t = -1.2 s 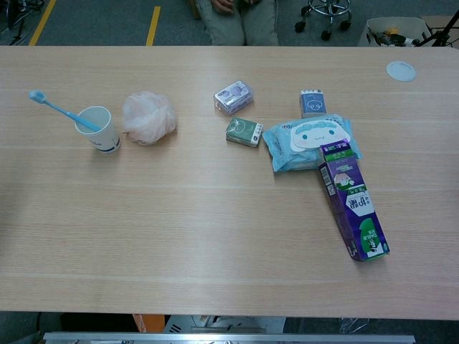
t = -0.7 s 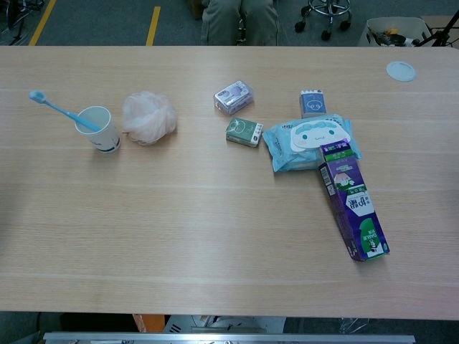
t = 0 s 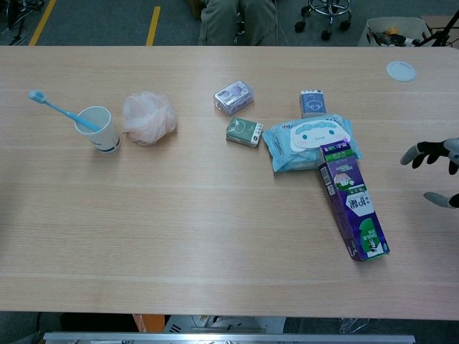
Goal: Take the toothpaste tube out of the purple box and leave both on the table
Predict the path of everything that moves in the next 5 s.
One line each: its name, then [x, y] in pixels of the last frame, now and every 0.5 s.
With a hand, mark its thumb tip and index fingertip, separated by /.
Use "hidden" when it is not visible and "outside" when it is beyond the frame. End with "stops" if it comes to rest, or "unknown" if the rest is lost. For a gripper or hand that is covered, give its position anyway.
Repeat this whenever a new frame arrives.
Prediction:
purple toothpaste box: [354, 202] [351, 204] [338, 211] [338, 211] [315, 219] [295, 226] [295, 226] [295, 226] [296, 220] [298, 211] [298, 210]
five-fingered robot hand: [425, 195]/[402, 162] [371, 204]/[350, 173] [335, 206]/[308, 176] [364, 211]/[338, 182] [334, 216]/[306, 188] [299, 233]/[267, 206] [308, 271]/[268, 245] [317, 299]/[273, 275] [324, 293]/[282, 269] [345, 249]/[307, 219] [342, 225]/[305, 187]

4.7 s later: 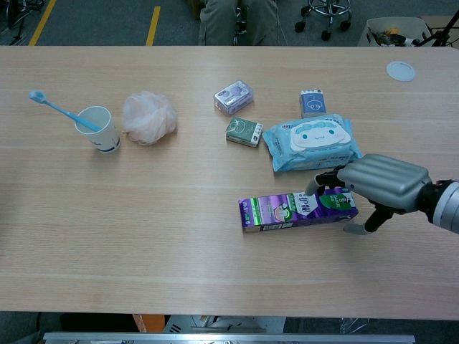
purple toothpaste box: [298, 210] [298, 210] [298, 209] [294, 204] [277, 183] [269, 144] [269, 127] [282, 125] [288, 123] [309, 120] [313, 127]
five-fingered robot hand: [345, 228]/[308, 193] [339, 223]/[302, 183] [333, 225]/[301, 191] [324, 219]/[298, 186] [309, 201]/[284, 164] [302, 157]/[275, 124] [300, 136]/[271, 106] [312, 130]/[281, 104] [317, 128]/[287, 101] [337, 131]/[313, 98] [347, 139]/[318, 97]

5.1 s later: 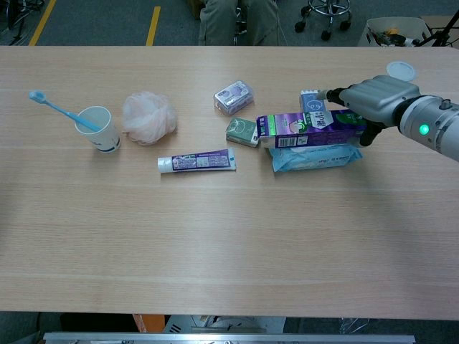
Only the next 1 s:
five-fingered robot hand: [349, 140]/[318, 97] [392, 120]/[368, 60] outside

